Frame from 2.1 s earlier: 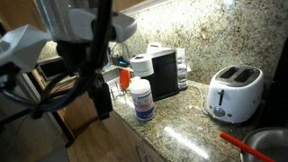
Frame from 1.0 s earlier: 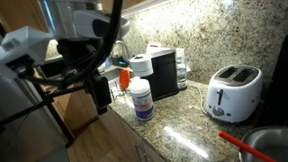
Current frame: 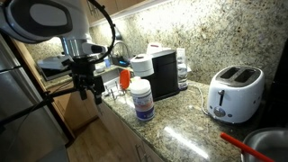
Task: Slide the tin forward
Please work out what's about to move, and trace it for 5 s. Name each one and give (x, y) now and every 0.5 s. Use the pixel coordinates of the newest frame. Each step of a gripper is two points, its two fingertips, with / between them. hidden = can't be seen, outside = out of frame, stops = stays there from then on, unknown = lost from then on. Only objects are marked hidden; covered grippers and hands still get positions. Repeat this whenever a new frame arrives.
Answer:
white canister with blue label: (142, 100) (142, 100) (142, 100) (142, 100) (142, 100) (142, 100) (144, 100) (148, 100) (151, 99) (155, 97) (159, 95)
gripper: (99, 103)/(85, 99) (110, 96)/(100, 89) (110, 97)/(100, 90) (114, 106)/(105, 98) (117, 107)/(108, 100) (125, 106)/(116, 100) (132, 106)/(126, 99) (137, 109)/(133, 101) (143, 109)/(139, 102) (147, 101)/(141, 96) (155, 101)/(149, 96)

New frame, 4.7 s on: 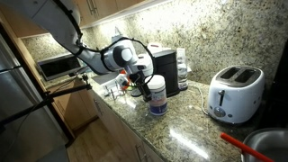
white canister with blue label: (157, 95) (161, 94) (166, 91) (170, 90) (173, 90) (175, 90) (175, 90) (175, 90) (175, 90) (177, 88) (181, 87)
gripper: (150, 100)/(144, 95) (157, 99)/(152, 94) (164, 89)/(157, 83) (166, 86)/(159, 80) (169, 88)/(163, 82) (166, 90)/(159, 83) (166, 90)/(159, 82) (165, 99)/(158, 91) (170, 91)/(162, 84) (170, 88)/(162, 81) (179, 89)/(170, 83)

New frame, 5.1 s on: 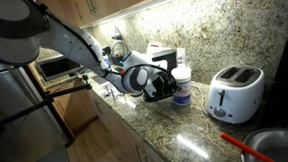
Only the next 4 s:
white canister with blue label: (181, 86) (186, 86) (190, 83) (193, 81) stops
gripper: (180, 89)/(172, 83) (185, 88)/(177, 82) (189, 83)/(181, 78) (193, 75)/(184, 71) (195, 74)/(186, 69) (192, 79)/(183, 75) (181, 87)/(172, 85) (184, 91)/(175, 89) (187, 104)/(177, 99)

